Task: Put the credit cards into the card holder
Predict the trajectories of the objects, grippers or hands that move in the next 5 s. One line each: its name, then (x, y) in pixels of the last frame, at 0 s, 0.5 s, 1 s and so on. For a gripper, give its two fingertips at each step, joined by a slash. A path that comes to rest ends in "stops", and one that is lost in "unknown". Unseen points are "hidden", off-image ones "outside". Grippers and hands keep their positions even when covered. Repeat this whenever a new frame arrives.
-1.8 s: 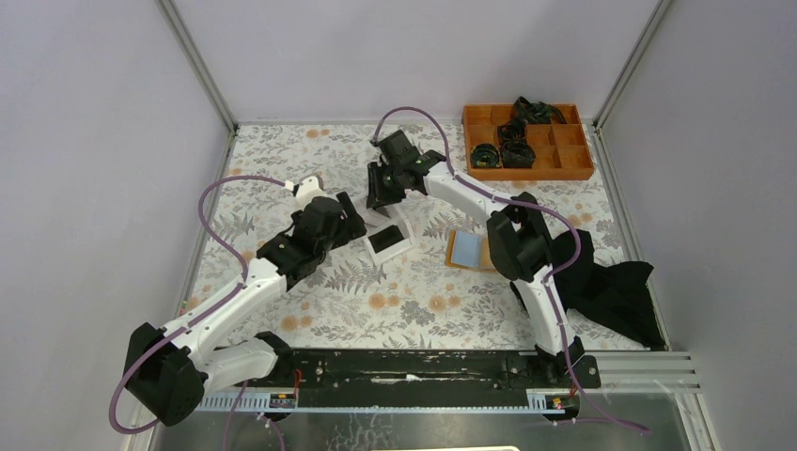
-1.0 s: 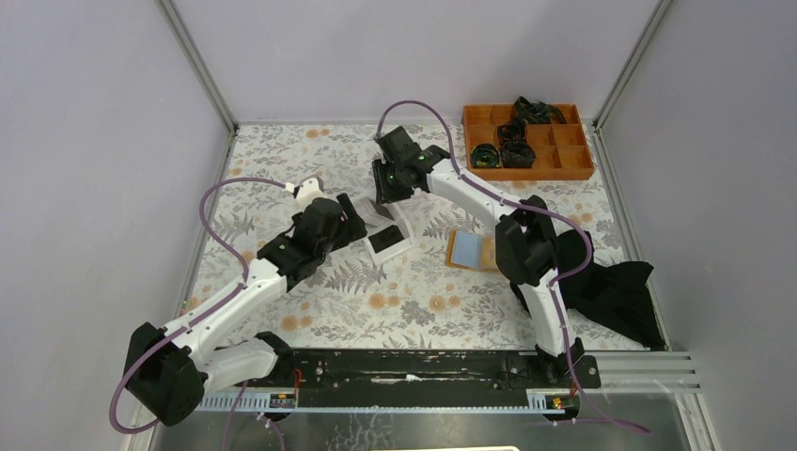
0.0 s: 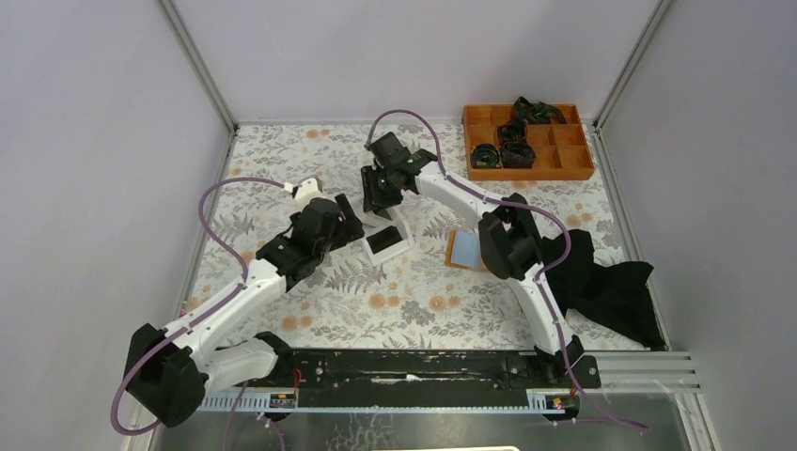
black credit card: (377, 214) (378, 213) (377, 211) (379, 210) (388, 212) (394, 220) (400, 228) (409, 229) (404, 235) (403, 239) (405, 228)
robot's left gripper: (332, 233)/(361, 222) (333, 232)/(361, 221) (333, 233)/(361, 222) (335, 232)/(363, 221) (337, 231)/(364, 220) (340, 224)/(367, 215) (365, 200)/(387, 199) (392, 214)/(402, 220) (399, 227)/(405, 231) (405, 230)/(405, 230) (405, 226)/(405, 226)
robot's right gripper: (365, 210)/(377, 208) (367, 208)/(373, 208) (367, 206)/(372, 206) (371, 204)/(375, 204) (389, 201)/(389, 201) (397, 184)/(397, 184) (407, 207)/(407, 207) (417, 219)/(417, 219) (411, 223)/(411, 223) (414, 225)/(414, 225) (412, 217)/(421, 217)

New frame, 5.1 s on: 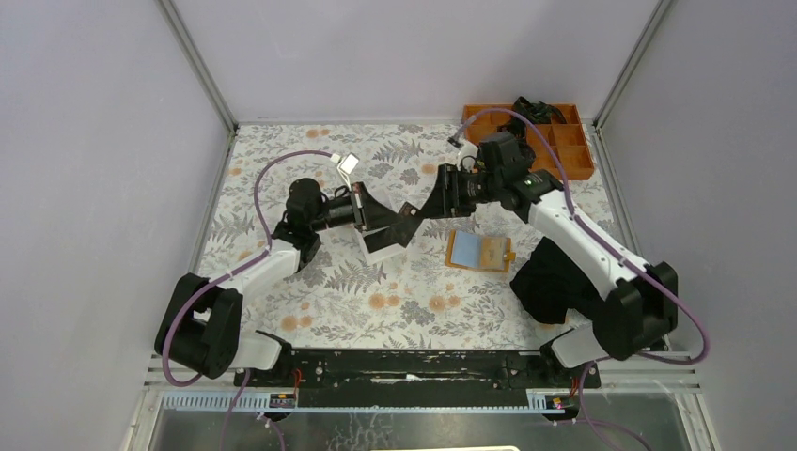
black credit card: (406, 224) (412, 210) (413, 207) (416, 204) (420, 201) (443, 222) (472, 249) (486, 261) (484, 257) (481, 251) (482, 250)
robot's left gripper: (405, 217)/(405, 217) (409, 201)/(409, 201) (410, 201)/(410, 201) (412, 199)/(412, 199) (413, 203)/(415, 198) (410, 209)/(418, 200) (431, 234)/(444, 230) (434, 248)/(447, 247) (436, 247)/(449, 246) (431, 245)/(445, 245) (436, 235)/(451, 234)
robot's right gripper: (419, 215)/(430, 215) (425, 214)/(435, 216) (423, 202)/(428, 205) (422, 203)/(424, 205) (424, 199)/(424, 199) (455, 204)/(455, 204) (482, 246)/(482, 246) (491, 258)/(491, 258) (488, 252)/(488, 252) stops

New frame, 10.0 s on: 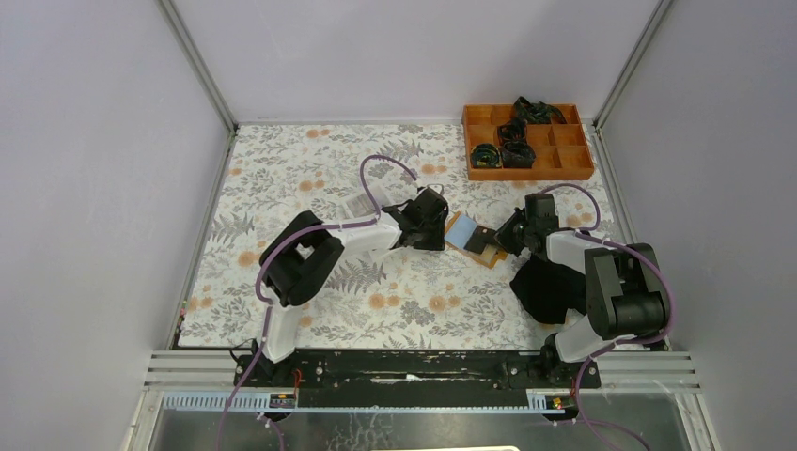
robot's left gripper: (434, 245)/(443, 246) (440, 224)/(449, 225) (442, 225)/(450, 226) (444, 228)/(448, 228) (444, 231)/(448, 232) (445, 232)/(449, 233) (446, 233)/(450, 234) (450, 236)/(454, 237) (452, 238)/(455, 238) (450, 240)/(454, 241) (449, 245)/(453, 246)
robot's right gripper: (488, 240)/(488, 240) (490, 242)/(490, 242) (491, 246)/(491, 246) (491, 247)/(491, 247) (489, 245)/(489, 245) (485, 242)/(485, 242) (478, 236)/(485, 241) (478, 236)/(489, 243) (478, 239)/(489, 245) (474, 240)/(487, 245) (466, 240)/(485, 245)

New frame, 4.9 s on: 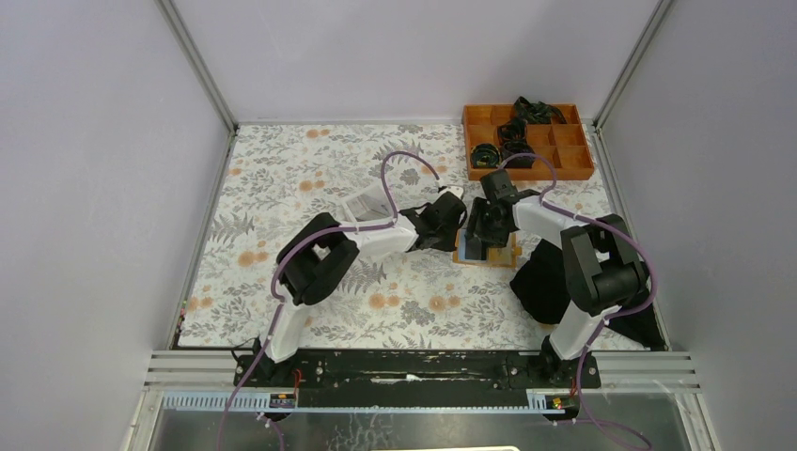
robot's left gripper: (449, 244)/(453, 245) (448, 246)/(452, 247) (450, 247)/(454, 248) (450, 248)/(454, 248) (451, 249)/(455, 249) (452, 249)/(456, 250) (449, 254)/(453, 254) (454, 256)/(458, 257) (456, 257)/(460, 258) (444, 225)/(451, 226) (381, 218)/(408, 217)
robot's right gripper: (467, 240)/(485, 245) (458, 239)/(488, 246) (459, 242)/(485, 247) (464, 243)/(485, 247) (462, 247)/(483, 251) (462, 252)/(490, 255) (464, 244)/(492, 248) (473, 246)/(487, 248) (474, 247)/(487, 249) (458, 219)/(482, 222) (397, 188)/(422, 185)

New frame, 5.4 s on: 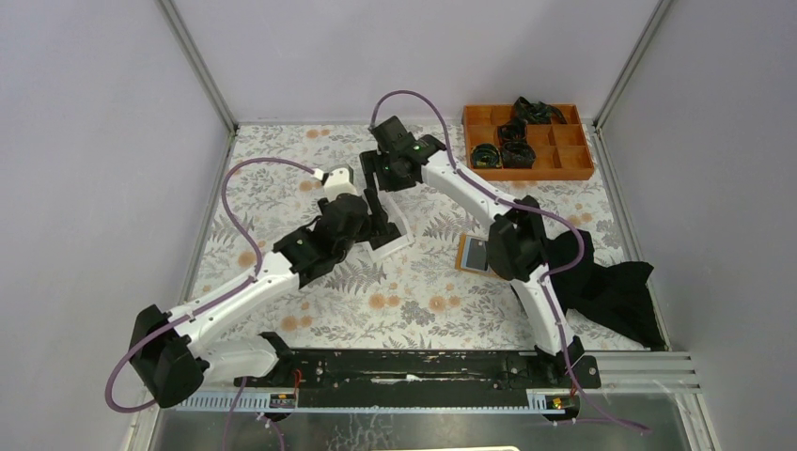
robot's left gripper: (359, 220)/(387, 215) (344, 220)/(372, 213) (339, 223)/(367, 215) (333, 233)/(359, 222) (330, 244)/(353, 233) stops
robot's right gripper: (370, 194)/(393, 189) (367, 204)/(389, 199) (374, 195)/(398, 188) (354, 199)/(377, 191) (353, 213)/(375, 205) (354, 211)/(371, 207) (355, 210)/(366, 208) (356, 208)/(363, 207) (356, 208)/(363, 207) (356, 204)/(363, 202) (350, 207)/(369, 202)

